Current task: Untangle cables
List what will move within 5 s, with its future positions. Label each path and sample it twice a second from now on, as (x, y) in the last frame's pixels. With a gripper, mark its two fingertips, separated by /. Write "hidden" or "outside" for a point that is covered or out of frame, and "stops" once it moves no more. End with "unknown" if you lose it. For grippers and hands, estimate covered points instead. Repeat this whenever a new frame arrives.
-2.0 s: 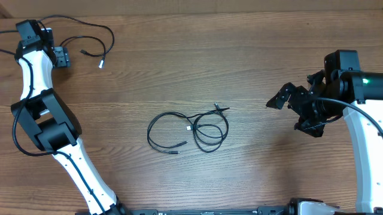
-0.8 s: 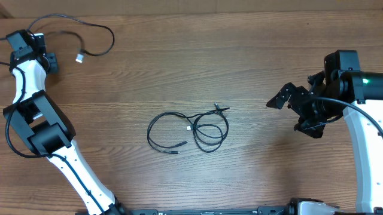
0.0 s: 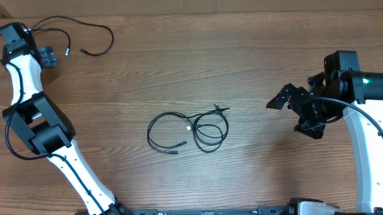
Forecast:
black cable with wide USB plug: (188, 128) (188, 128) (188, 128) (188, 128) (188, 128) (188, 128) (188, 128) (188, 128) (189, 128) (201, 115) (225, 85)
thin black cable: (194, 128) (194, 128) (194, 128) (194, 128) (194, 128) (194, 128) (194, 128) (194, 128) (194, 128) (196, 124) (200, 118)
robot's left gripper: (23, 66)/(51, 59) (61, 64)/(85, 58) (82, 68)/(106, 62) (99, 50)/(116, 34) (148, 82)/(173, 77) (183, 96)/(211, 104) (196, 102)/(220, 112) (202, 104)/(219, 113) (211, 109)/(211, 109) (226, 88)/(226, 88) (248, 57)/(248, 57)
robot's right gripper: (269, 107)/(294, 127) (269, 105)/(294, 125) (269, 106)/(294, 126) (269, 104)/(294, 123) (269, 102)/(294, 119) (268, 103)/(294, 120) (270, 103)/(296, 119) (272, 106)/(300, 121) (272, 108)/(300, 123) (272, 109)/(300, 124) (269, 107)/(295, 122)

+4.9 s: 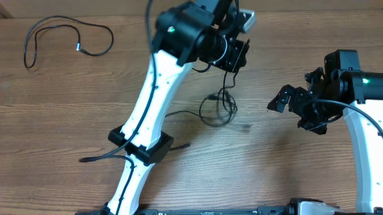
black cable with wide USB plug: (221, 91) (235, 67) (241, 63) (244, 60) (240, 57) (227, 53) (166, 52) (160, 58) (132, 63) (128, 62) (124, 63)
thin black cable: (200, 118) (201, 115) (209, 116) (210, 116) (208, 114) (208, 115) (214, 119) (212, 118) stops
robot's left gripper: (245, 62)/(245, 62) (255, 35)/(255, 35) (256, 14)/(256, 14) (263, 14)/(263, 14) (266, 10)/(267, 10) outside outside (140, 2)/(140, 2) (116, 12)/(116, 12) (119, 10)/(119, 10) (135, 10)/(135, 10)
robot's right gripper: (270, 108)/(297, 123) (266, 104)/(292, 120) (255, 91)/(273, 107) (240, 87)/(257, 104) (225, 94)/(248, 111) (236, 102)/(262, 119) (255, 107)/(281, 125) (251, 108)/(278, 125) (249, 107)/(275, 124) stops

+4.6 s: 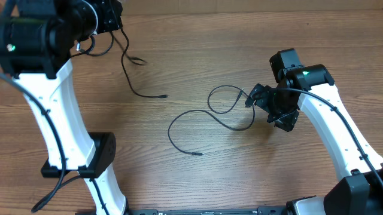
black cable with wide USB plug: (130, 62) (122, 64) (114, 67) (90, 73) (65, 80) (53, 84) (49, 85) stops
robot's left gripper: (121, 10)/(121, 10) (135, 12)/(136, 12) (102, 23)/(102, 23) (59, 33)/(59, 33) (13, 57)/(14, 56) outside/(4, 71) (41, 62)/(48, 55) (76, 62)/(76, 62) (80, 70)/(97, 62) (81, 73)/(100, 68) (92, 74)/(92, 74)

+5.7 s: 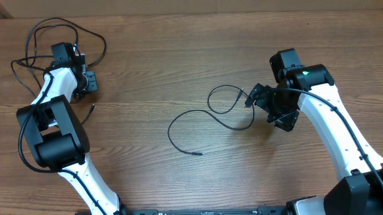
black cable with wide USB plug: (51, 88) (52, 92) (52, 92) (52, 92) (53, 94) (54, 98) (52, 103) (48, 111) (45, 117) (49, 120) (50, 121)
robot's left gripper: (87, 88)/(87, 88) (84, 76)/(86, 75) (82, 79)/(99, 77) (94, 80)/(94, 80) (89, 86)/(89, 86) (84, 81)/(85, 81) (72, 89)/(72, 89) (47, 105)/(66, 90) (35, 102)/(55, 84) (1, 117)/(20, 98) (22, 114)/(25, 111)

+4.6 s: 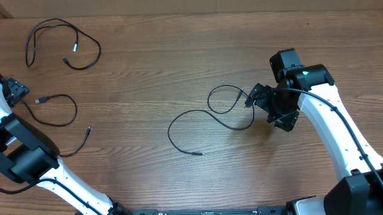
black cable with wide USB plug: (50, 121) (51, 121) (49, 117) (47, 112) (44, 112) (44, 112) (44, 112) (44, 112) (44, 112) (45, 107) (47, 98)
robot's left gripper: (1, 116)/(21, 98) (25, 114)/(25, 114) (20, 108)/(20, 108) (15, 116)/(14, 97) (7, 130)/(13, 104) (8, 132)/(14, 120) (63, 132)/(71, 118) (79, 138)/(87, 119) (75, 137)/(80, 119) (77, 128)/(78, 123) (77, 111)/(78, 106)

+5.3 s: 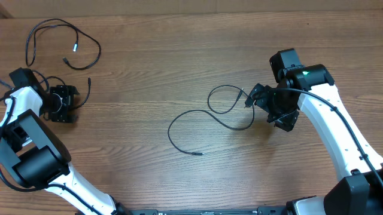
robot's left gripper: (79, 116)/(81, 96) (75, 100)/(77, 94) (103, 91)/(112, 65) (152, 92)/(177, 84) (190, 94)/(217, 98) (233, 108)/(253, 126) (232, 119)/(244, 135) (233, 115)/(242, 132) (232, 117)/(239, 131) (233, 124)/(233, 124) (241, 104)/(241, 105)
robot's right gripper: (249, 107)/(275, 124) (249, 107)/(275, 124) (249, 107)/(275, 124) (246, 100)/(272, 117) (299, 96)/(318, 121) (310, 101)/(327, 128) stops

